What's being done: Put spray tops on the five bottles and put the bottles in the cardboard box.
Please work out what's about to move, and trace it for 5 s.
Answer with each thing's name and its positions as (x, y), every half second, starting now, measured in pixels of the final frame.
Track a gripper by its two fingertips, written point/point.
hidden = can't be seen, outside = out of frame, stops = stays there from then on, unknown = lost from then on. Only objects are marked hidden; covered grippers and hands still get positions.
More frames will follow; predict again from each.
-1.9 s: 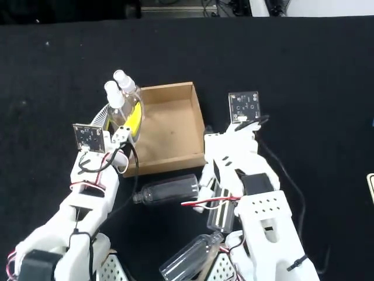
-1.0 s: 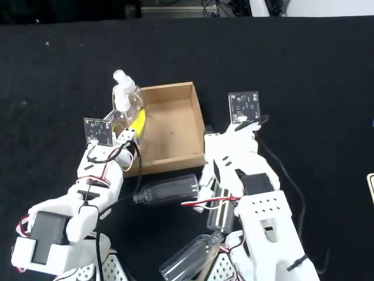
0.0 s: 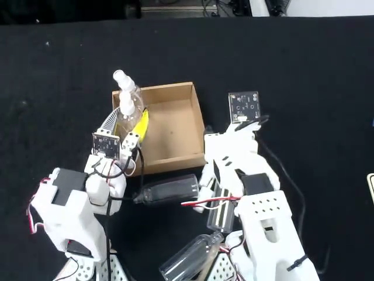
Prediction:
left gripper: (120, 107)/(146, 108) (124, 107)/(153, 111) (124, 107)/(155, 111) (122, 103)/(154, 107) (120, 96)/(153, 102) (113, 80)/(148, 87) (69, 91)/(104, 90) (40, 115)/(58, 112) (48, 132)/(56, 130) stops
right gripper: (221, 142)/(229, 142) (221, 142)/(229, 142) (221, 142)/(229, 142) (220, 142)/(229, 142) (220, 142)/(228, 142) (220, 143)/(228, 143) (220, 144)/(228, 144) (215, 145)/(223, 144) (195, 133)/(203, 132) (173, 130)/(181, 129) (154, 132)/(162, 130)

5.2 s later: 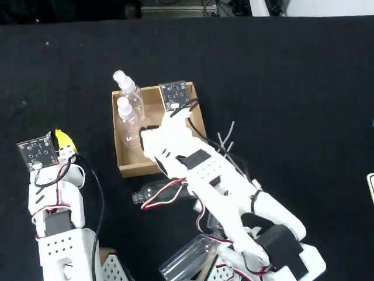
right gripper: (147, 132)/(155, 131) (144, 139)/(151, 136) (143, 140)/(151, 138) (143, 139)/(150, 137) (148, 136)/(155, 134) (172, 128)/(180, 127) (166, 119)/(175, 118) (157, 113)/(166, 112) (146, 112)/(154, 111) (151, 115)/(159, 114) (162, 120)/(170, 119)

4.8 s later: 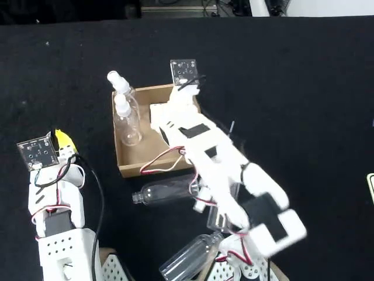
right gripper: (165, 117)/(173, 117) (157, 125)/(165, 123) (149, 132)/(157, 130) (143, 136)/(151, 134) (141, 135)/(149, 133) (143, 134)/(151, 132) (185, 127)/(194, 125) (210, 127)/(218, 126) (212, 132)/(219, 131) (209, 139)/(216, 137) (209, 141)/(216, 139)

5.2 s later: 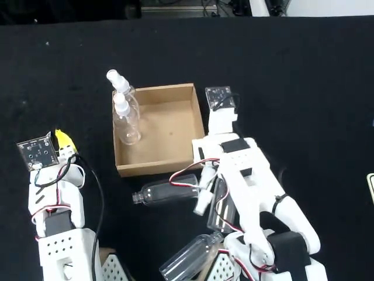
white spray top with tube: (214, 163) (208, 165) stops
left gripper: (50, 132)/(57, 129) (50, 132)/(57, 129) (50, 132)/(56, 130) (49, 132)/(54, 130) (17, 146)/(22, 142) (14, 149)/(19, 145) stops
right gripper: (209, 142)/(216, 140) (202, 143)/(210, 142) (195, 149)/(202, 144) (182, 169)/(188, 156) (166, 210)/(167, 183) (158, 209)/(157, 180) (159, 209)/(157, 179) (158, 208)/(160, 179) (158, 207)/(163, 178) stops

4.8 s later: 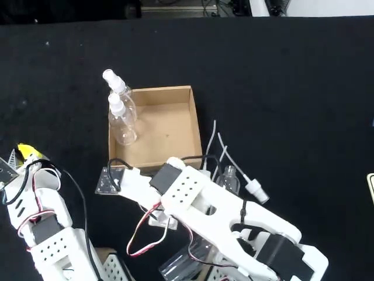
clear bottle without top: hidden hidden hidden hidden (171, 192) (271, 152) (293, 165) (295, 170) (309, 173) (310, 174) (312, 175)
left gripper: (14, 149)/(19, 145) (14, 149)/(19, 145) (14, 149)/(19, 145) (14, 149)/(19, 145) (14, 149)/(19, 145) (28, 144)/(34, 141) (45, 130)/(52, 128) (80, 101)/(88, 104) (184, 157)/(197, 167) (193, 173)/(206, 184) (202, 190)/(214, 201)
right gripper: (158, 207)/(161, 179) (155, 203)/(168, 180) (157, 205)/(169, 186) (157, 200)/(170, 182) (158, 196)/(171, 179) (261, 145)/(282, 143) (284, 156)/(305, 159) (286, 160)/(307, 164) (301, 164)/(321, 170) (303, 164)/(323, 171) (304, 165)/(324, 172)

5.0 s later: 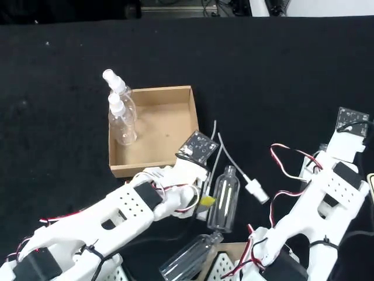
clear bottle without top: (312, 175) (312, 175) (312, 175) (312, 175) (308, 174) (301, 173) (289, 167) (268, 163) (283, 169) (276, 176) (266, 180)
clear bottle without top: (224, 200) (230, 201) (233, 201) (230, 201) stops
white spray top with tube: (210, 191) (212, 193) (212, 193) (202, 191) (161, 165) (100, 122) (51, 88) (8, 161) (26, 178) (31, 185) (42, 187)
left gripper: (202, 190)/(214, 201) (201, 201)/(219, 211) (202, 207)/(220, 217) (191, 205)/(204, 211) (152, 175)/(163, 179) (93, 126)/(105, 129) (23, 96)/(31, 97) (4, 165)/(16, 162) (21, 195)/(35, 192) (24, 206)/(38, 203) (22, 214)/(34, 212)
right gripper: (304, 165)/(324, 172) (304, 165)/(324, 172) (304, 165)/(324, 172) (304, 165)/(324, 172) (300, 165)/(320, 171) (293, 164)/(313, 170) (280, 158)/(301, 163) (259, 154)/(280, 158) (275, 160)/(295, 165) (268, 167)/(288, 171) (258, 172)/(279, 176)

